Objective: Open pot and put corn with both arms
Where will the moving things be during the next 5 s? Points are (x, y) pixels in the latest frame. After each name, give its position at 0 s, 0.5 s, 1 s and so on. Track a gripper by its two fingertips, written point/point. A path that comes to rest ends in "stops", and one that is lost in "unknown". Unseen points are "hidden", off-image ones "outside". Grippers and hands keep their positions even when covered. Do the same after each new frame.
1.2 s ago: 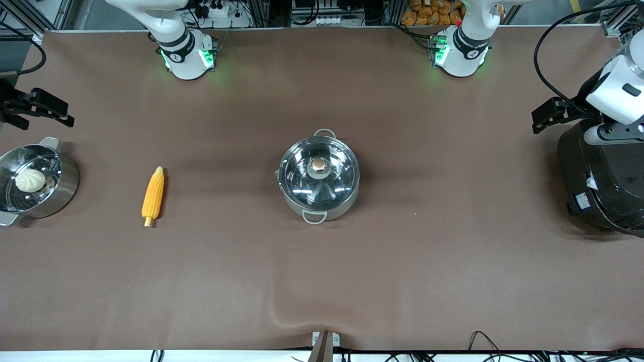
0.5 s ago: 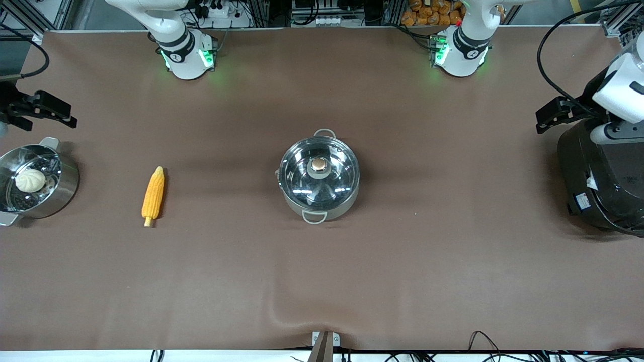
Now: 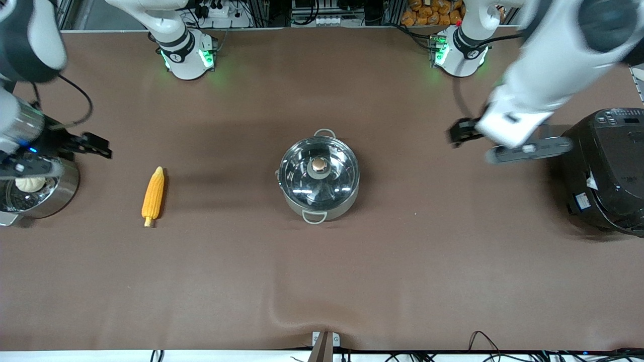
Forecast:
yellow corn cob: (153, 196) (153, 196) (153, 196) (153, 196) (151, 197) (149, 198) (150, 194) (154, 190) (170, 184) (192, 178) (236, 172)
glass pot lid with knob: (319, 172) (319, 172) (319, 172) (319, 172) (319, 172) (319, 172) (319, 173) (318, 174) (353, 180) (404, 186) (429, 191)
robot's left gripper: (454, 145)/(494, 139) (363, 172)/(395, 159) (324, 179)/(349, 160) (314, 178)/(337, 158) (310, 181)/(333, 161) (307, 179)/(329, 160) (311, 178)/(326, 164) (313, 177)/(324, 166) (348, 183)/(360, 170) (404, 190)/(418, 179) (433, 194)/(448, 184)
robot's right gripper: (75, 158)/(110, 156) (111, 179)/(141, 177) (130, 193)/(157, 191) (138, 198)/(164, 196) (137, 202)/(160, 199) (142, 204)/(154, 201) (138, 197)/(150, 194) (149, 195)/(161, 193) (164, 190)/(176, 189) (182, 182)/(194, 183) (230, 169)/(243, 170)

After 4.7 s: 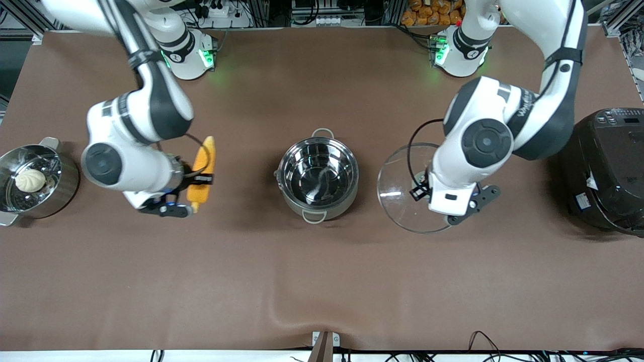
yellow corn cob: (202, 175) (263, 169) (309, 167) (317, 171) stops
glass pot lid with knob: (423, 188) (435, 193) (445, 199) (450, 203) (457, 201) (465, 200) stops
robot's left gripper: (420, 193)/(435, 183) (440, 198)/(454, 188) (442, 204)/(456, 195) (452, 207)/(465, 199) (474, 202)/(486, 196) (470, 202)/(482, 195) (468, 201)/(480, 195) (461, 208)/(484, 196) (474, 218)/(498, 205) (528, 201)/(563, 191) (552, 168)/(594, 157)
robot's right gripper: (197, 179)/(209, 180) (254, 168)/(267, 169) (309, 170)/(321, 168) (310, 174)/(324, 172) (290, 176)/(319, 176) (192, 188)/(224, 186) (118, 189)/(147, 188) (94, 173)/(126, 168) (59, 135)/(97, 131) (45, 127)/(86, 122) (51, 127)/(92, 123)

